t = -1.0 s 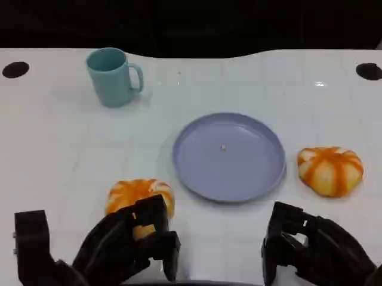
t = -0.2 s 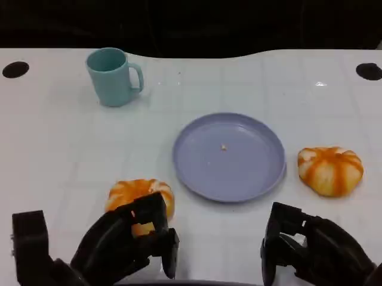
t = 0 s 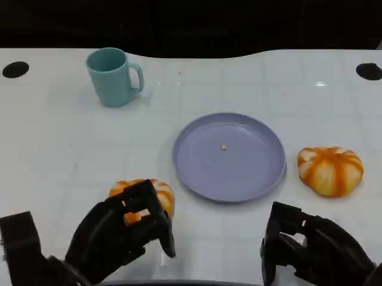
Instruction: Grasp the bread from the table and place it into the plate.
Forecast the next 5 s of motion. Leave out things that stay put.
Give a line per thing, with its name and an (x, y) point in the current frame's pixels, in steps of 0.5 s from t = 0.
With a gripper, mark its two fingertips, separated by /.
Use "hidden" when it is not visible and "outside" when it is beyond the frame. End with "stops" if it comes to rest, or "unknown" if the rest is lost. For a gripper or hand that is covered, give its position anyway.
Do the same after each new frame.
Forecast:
orange striped bread roll: (140, 207) (140, 207) (140, 207) (140, 207) (140, 207) (141, 203) (142, 192) (146, 160) (176, 147) (212, 141) (227, 144)
left gripper: (173, 257)/(164, 226) (162, 234)/(175, 179) (151, 239)/(167, 164) (143, 241)/(162, 172) (143, 237)/(160, 183) (150, 228)/(160, 184) (149, 217)/(157, 176) (147, 191)/(155, 153) (172, 178)/(183, 143) (203, 170)/(218, 135) (212, 168)/(234, 134)
right gripper: (269, 284)/(265, 251) (268, 285)/(264, 251) (266, 285)/(263, 252) (266, 285)/(263, 254) (266, 285)/(263, 254) (266, 285)/(263, 254) (268, 285)/(264, 256) (268, 285)/(265, 258) (268, 285)/(264, 261) (267, 285)/(263, 264) (264, 285)/(261, 267)

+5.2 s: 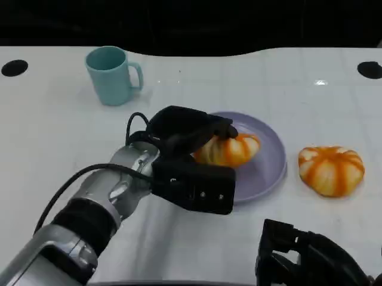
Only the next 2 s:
orange striped bread roll: (227, 148) (233, 169) stops
left gripper: (209, 168)/(236, 135) (212, 167)/(239, 119) (213, 168)/(228, 134) (200, 202)/(201, 174) (181, 245)/(174, 212)

